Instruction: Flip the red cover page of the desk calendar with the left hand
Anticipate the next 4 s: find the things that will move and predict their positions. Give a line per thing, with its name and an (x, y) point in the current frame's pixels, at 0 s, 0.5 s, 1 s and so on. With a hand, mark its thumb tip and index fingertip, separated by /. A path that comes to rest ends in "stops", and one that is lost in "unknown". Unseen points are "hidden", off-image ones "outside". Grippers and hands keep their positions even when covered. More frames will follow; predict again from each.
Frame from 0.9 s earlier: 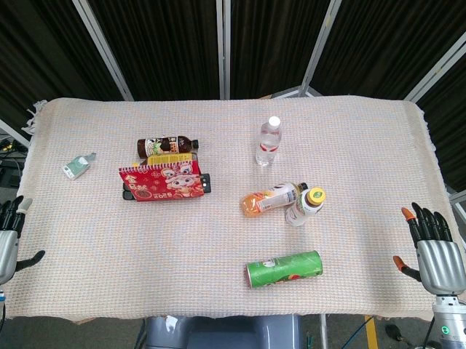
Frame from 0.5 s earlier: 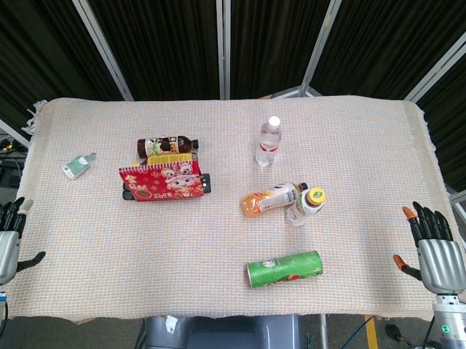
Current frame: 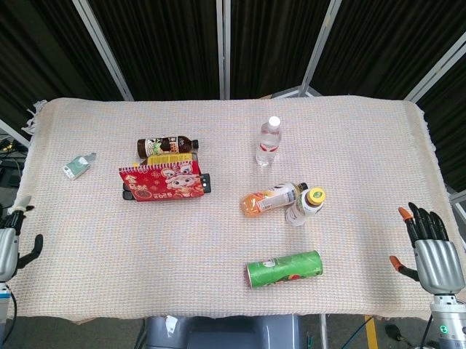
red calendar cover page: (162, 182) (162, 182) (162, 182) (162, 182) (164, 181) (162, 177) (156, 144) (159, 148) (160, 151)
left robot hand: (39, 236)/(29, 197) (94, 243)/(88, 207) (124, 233)/(119, 201) (136, 232)/(131, 199) (146, 227)/(138, 194) (154, 218)/(146, 187) (133, 185)/(136, 154) (134, 187)/(134, 143) (116, 197)/(111, 144)
right robot hand: (392, 257)/(400, 209) (390, 260)/(398, 211) (392, 259)/(401, 210) (391, 260)/(401, 211) (390, 260)/(400, 211) (391, 260)/(402, 211) (393, 259)/(405, 209) (397, 257)/(410, 208) (400, 257)/(413, 208)

